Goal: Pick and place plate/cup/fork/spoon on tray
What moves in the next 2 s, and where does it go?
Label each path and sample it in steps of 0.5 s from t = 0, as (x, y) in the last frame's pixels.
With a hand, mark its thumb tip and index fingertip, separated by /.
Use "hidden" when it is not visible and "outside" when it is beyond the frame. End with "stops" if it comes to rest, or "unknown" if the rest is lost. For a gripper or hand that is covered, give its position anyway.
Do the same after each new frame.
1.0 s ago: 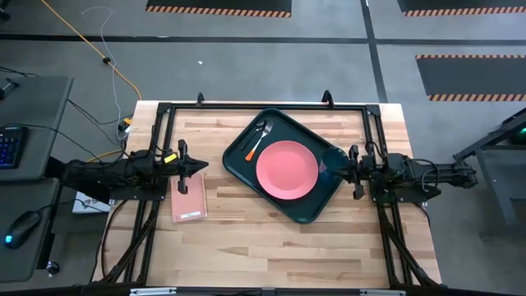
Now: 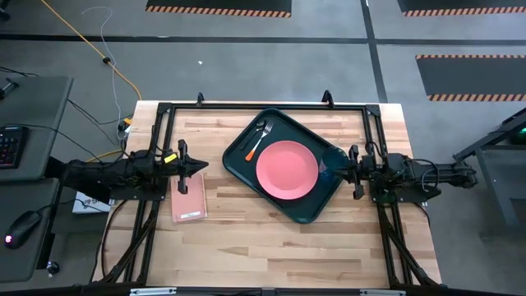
human hand: outside outside outside (11, 238)/(21, 235) (18, 217)/(31, 215)

